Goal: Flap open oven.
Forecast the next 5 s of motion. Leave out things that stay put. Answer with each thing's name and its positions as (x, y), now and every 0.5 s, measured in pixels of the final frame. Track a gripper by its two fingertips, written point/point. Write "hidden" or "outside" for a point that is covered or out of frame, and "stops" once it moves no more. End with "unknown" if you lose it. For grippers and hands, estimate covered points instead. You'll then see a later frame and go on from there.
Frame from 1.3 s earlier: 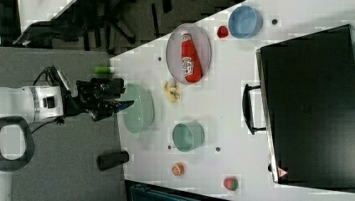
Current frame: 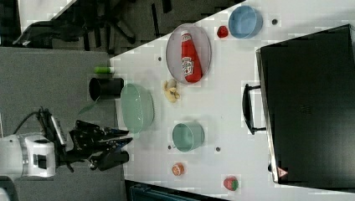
oven door with black handle: (264, 112) (264, 112) (264, 112) (264, 112) (264, 112) (264, 112) (262, 111) (256, 109) (251, 108) stops
robot gripper: (129, 132)/(133, 139) (154, 141)/(157, 146) (187, 133)/(190, 137) (220, 126)/(223, 128) (254, 118)/(256, 119) (259, 116)/(261, 117) (258, 113)/(260, 115) (247, 111)/(249, 112) (236, 108)/(239, 110) stops

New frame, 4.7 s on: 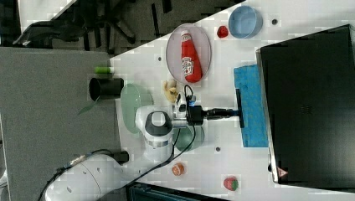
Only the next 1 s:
robot gripper: (240, 112)/(242, 114) (223, 103)/(225, 105) (181, 86)/(184, 90)

